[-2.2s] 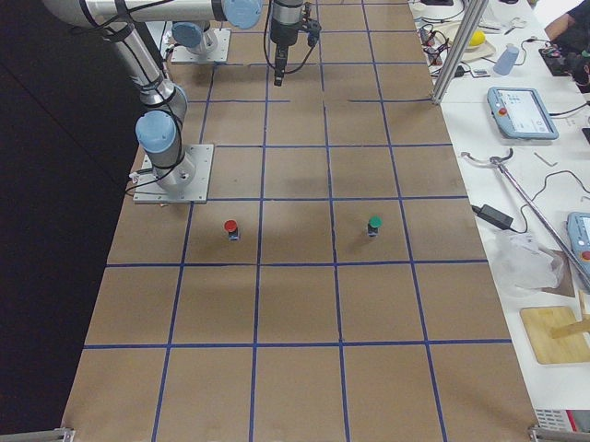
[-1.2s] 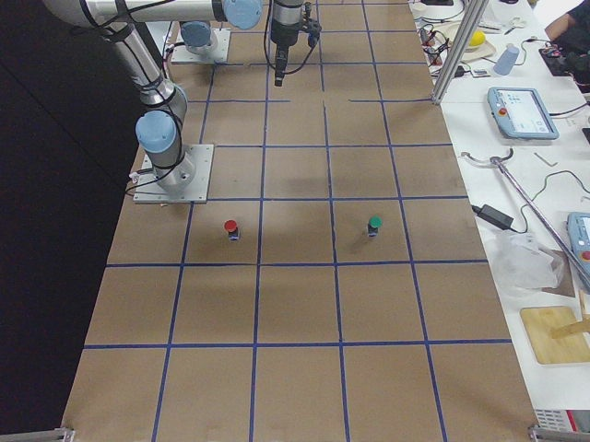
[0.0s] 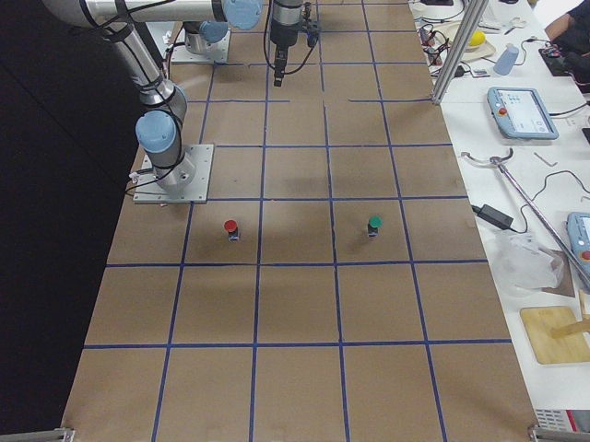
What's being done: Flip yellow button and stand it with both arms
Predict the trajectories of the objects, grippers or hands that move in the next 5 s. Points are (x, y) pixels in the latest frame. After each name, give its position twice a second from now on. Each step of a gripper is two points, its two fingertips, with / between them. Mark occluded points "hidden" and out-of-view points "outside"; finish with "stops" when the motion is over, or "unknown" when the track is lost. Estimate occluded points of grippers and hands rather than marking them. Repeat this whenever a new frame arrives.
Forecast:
robot's left gripper: outside/(305, 2) (313, 2)/(306, 10) (313, 5)/(306, 12) (312, 9)/(307, 13) (315, 6)/(311, 9) (317, 16)/(313, 17) (323, 25)/(321, 22) (317, 12)/(316, 4) (309, 7)/outside (305, 10)/outside (305, 11)/outside
robot's right gripper: (280, 69)/(278, 86) (280, 69)/(278, 86) (281, 70)/(278, 86) (280, 70)/(277, 87) (278, 72)/(275, 89) (278, 73)/(275, 89) (283, 53)/(276, 73) (293, 33)/(279, 55) (304, 15)/(285, 36) (311, 0)/(289, 19) (313, 6)/(290, 21)

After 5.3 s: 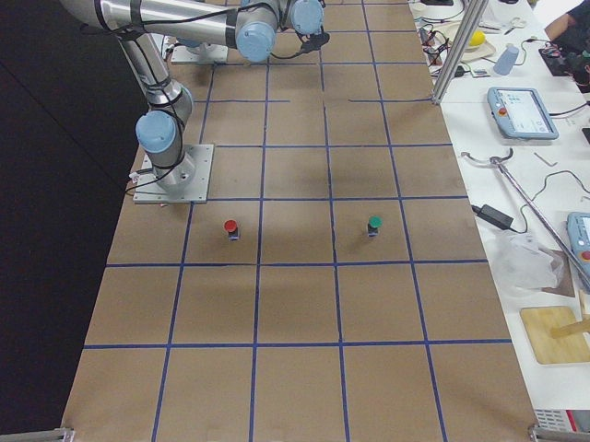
yellow push button: hidden hidden hidden hidden hidden hidden hidden hidden (289, 66) (289, 106) (289, 150)
robot's left gripper: (305, 11)/outside (305, 10)/outside (305, 10)/outside (305, 10)/outside (305, 11)/outside (304, 11)/outside (303, 15)/outside (311, 20)/(311, 7) (312, 16)/(312, 15) outside outside
robot's right gripper: (313, 8)/(289, 21) (316, 5)/(291, 17) (317, 8)/(293, 18) (316, 7)/(294, 16) (311, 9)/(299, 13) (311, 9)/(300, 13) (315, 12)/(303, 16) (312, 32)/(301, 38) (303, 57)/(295, 65) (296, 95)/(294, 106) (292, 142)/(296, 152)

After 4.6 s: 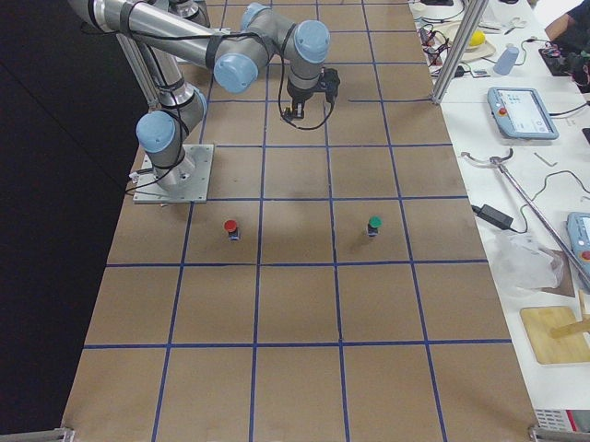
yellow push button: (289, 114) (290, 157) (299, 183) (309, 209) (306, 216) (301, 218) (296, 221) stops
robot's right gripper: (295, 105)/(295, 116) (291, 149)/(297, 159) (306, 188)/(315, 195) (308, 205)/(318, 210) (304, 215)/(315, 220) (296, 216)/(307, 222) (294, 215)/(304, 220) (289, 211)/(307, 220) (285, 187)/(305, 203) (301, 150)/(315, 174) (300, 99)/(304, 122)

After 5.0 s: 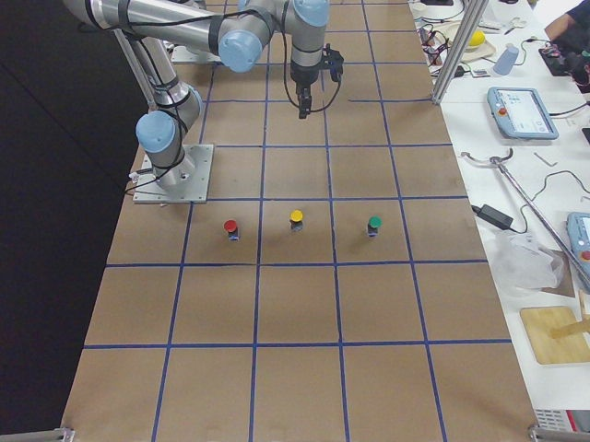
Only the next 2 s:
robot's right gripper: (300, 95)/(302, 118) (290, 51)/(288, 71) (282, 42)/(281, 60) (284, 57)/(281, 75) (284, 59)/(280, 77)

